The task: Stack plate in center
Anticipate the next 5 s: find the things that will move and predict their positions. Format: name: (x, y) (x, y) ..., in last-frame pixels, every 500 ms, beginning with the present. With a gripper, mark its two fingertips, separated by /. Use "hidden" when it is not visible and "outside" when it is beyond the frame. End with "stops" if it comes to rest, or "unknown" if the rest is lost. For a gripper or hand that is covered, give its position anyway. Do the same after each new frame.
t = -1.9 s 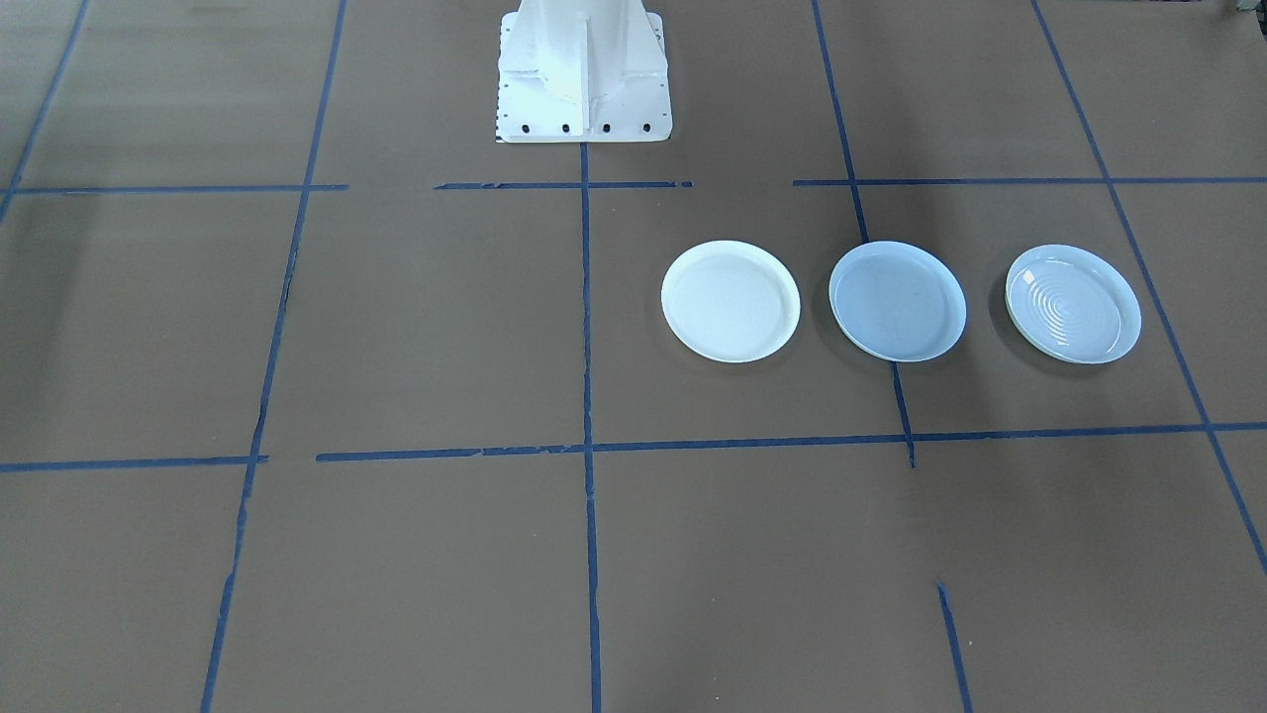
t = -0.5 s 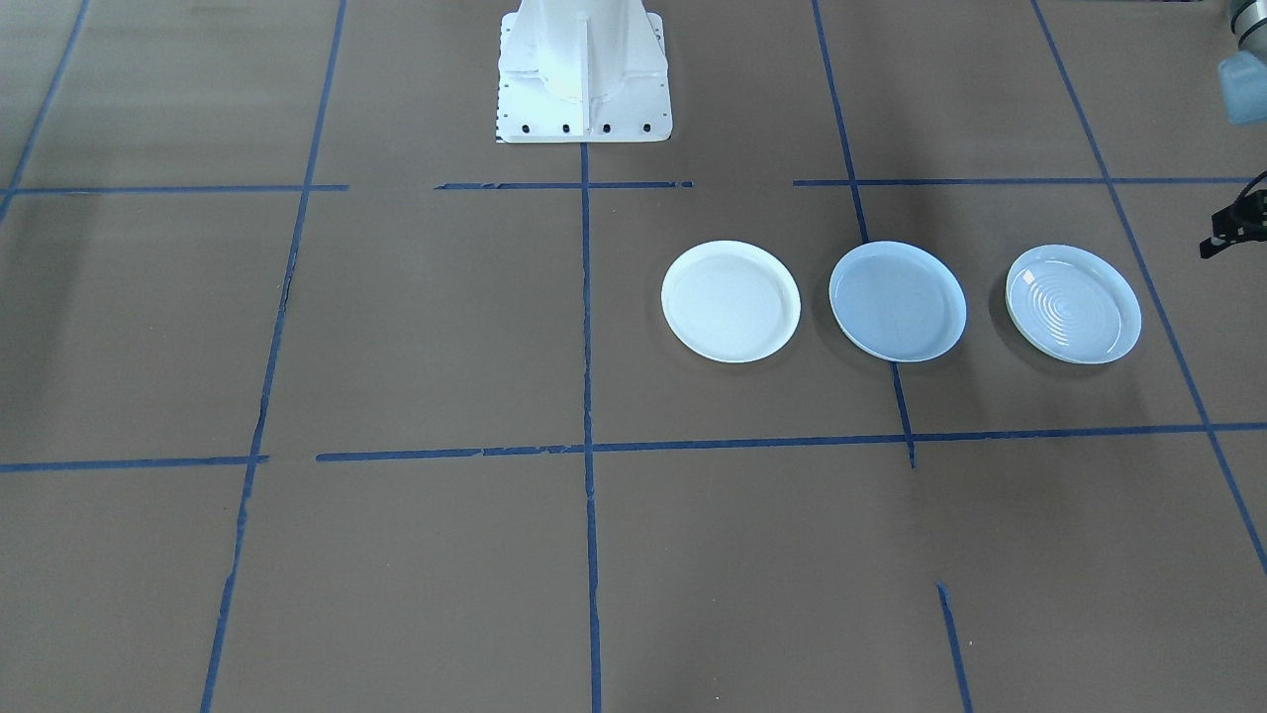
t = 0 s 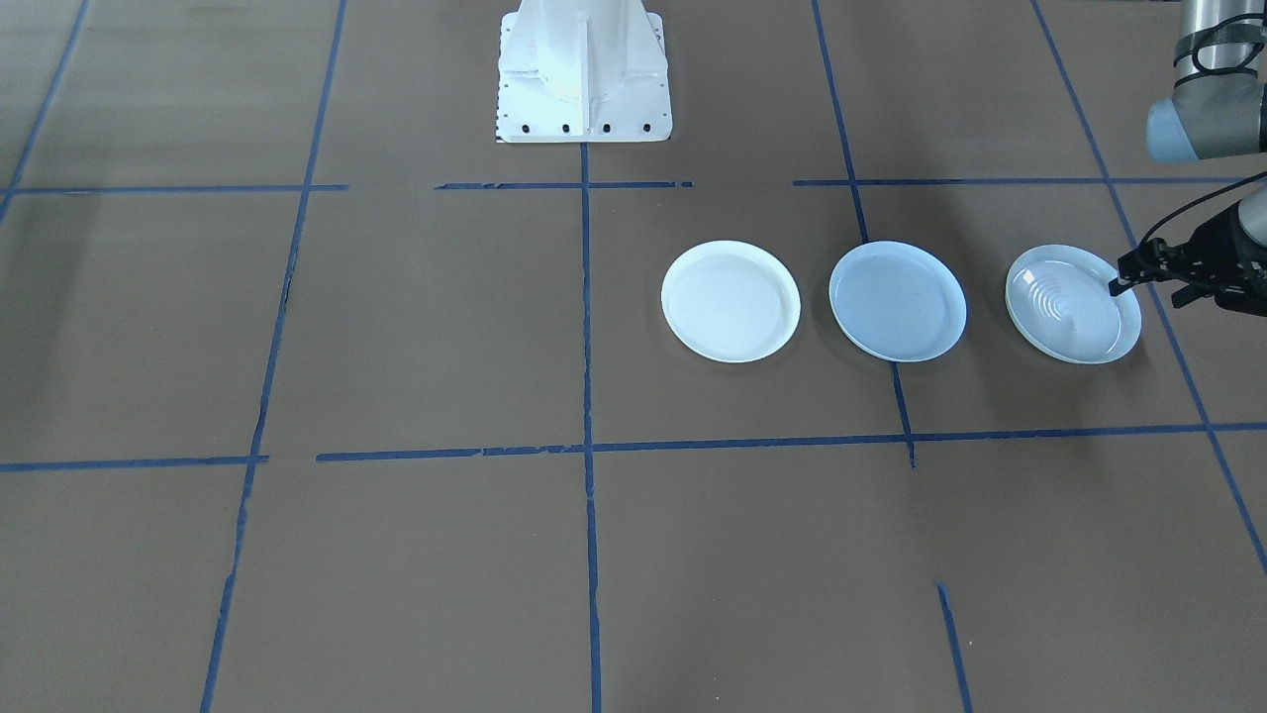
light blue plate: (1073, 303) (1073, 303) (1070, 301) (1052, 285) (1065, 282) (1062, 294) (1024, 308) (965, 305) (926, 299) (912, 299) (899, 299)
black gripper: (1111, 291)/(1174, 303) (1108, 294)/(1141, 302) (1105, 295)/(1111, 299) (1098, 281)/(1102, 287) (1115, 278)/(1119, 284) (1115, 288)/(1119, 295) (1078, 297)/(1082, 305) (1017, 293)/(1021, 301) (975, 285)/(986, 293) (957, 281)/(982, 288) (940, 276)/(979, 284)

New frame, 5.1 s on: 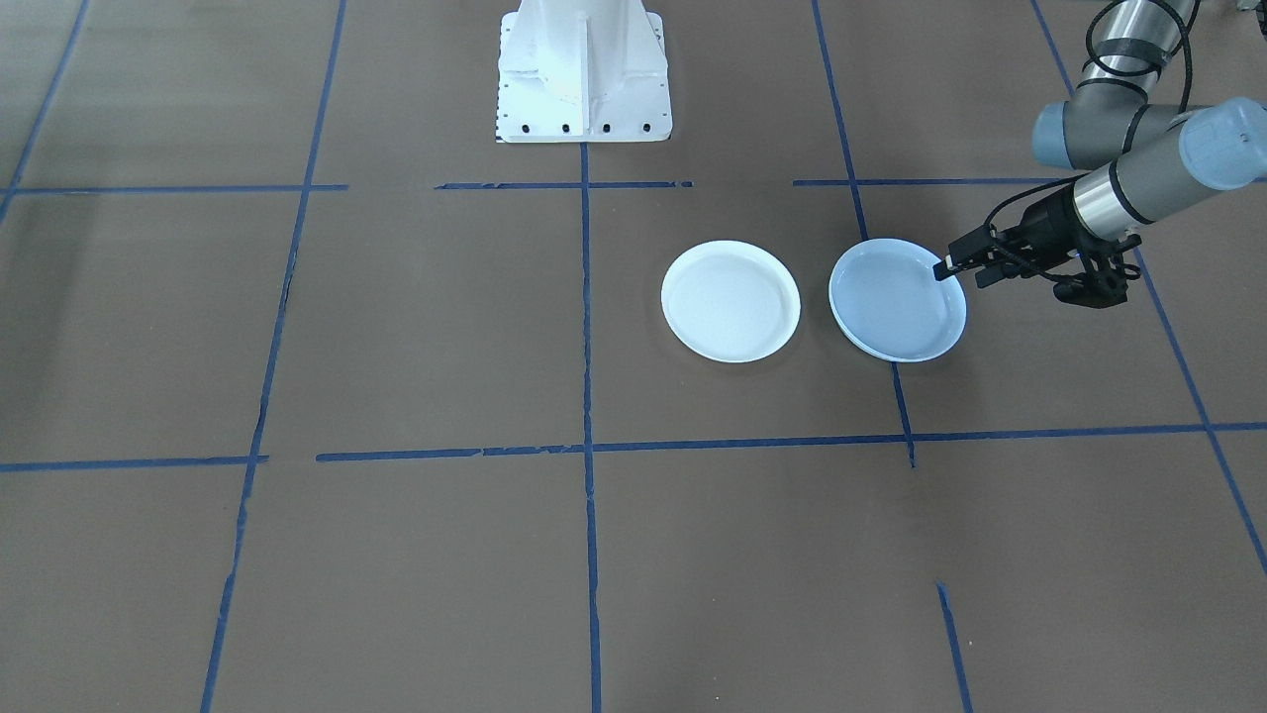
white plate: (731, 301) (731, 301) (731, 301) (731, 301) (730, 301) (729, 302) (736, 297) (755, 280) (774, 263) (813, 265) (861, 277)
black gripper: (936, 275)/(978, 283) (866, 271)/(911, 271) (795, 267)/(843, 259) (758, 264)/(805, 252) (749, 261)/(788, 251) (754, 260)/(772, 259) (768, 257)/(774, 261) (799, 250)/(805, 256) (830, 244)/(836, 251) (873, 252)/(879, 260) (921, 267)/(927, 275)

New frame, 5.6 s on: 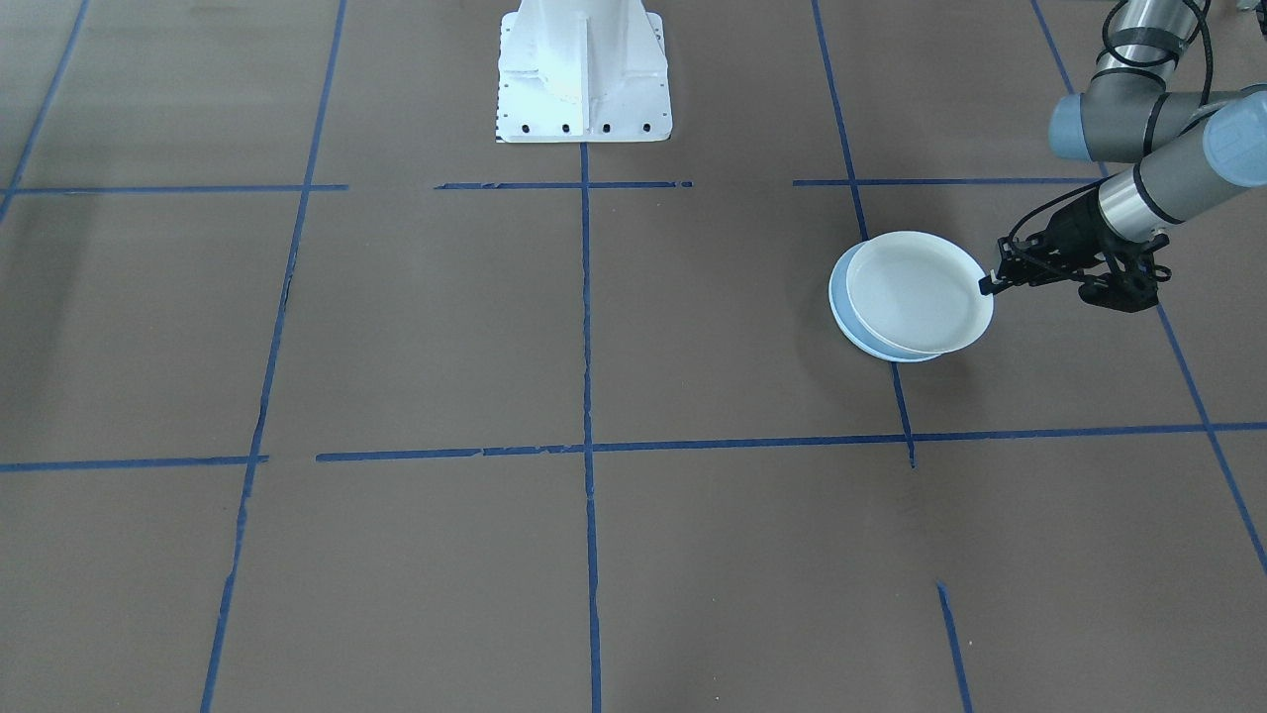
black gripper: (980, 285)/(986, 293) (974, 281)/(998, 290) (968, 276)/(1010, 287) (986, 273)/(1041, 288) (1054, 273)/(1116, 297) (1161, 273)/(1223, 299) outside outside outside outside outside

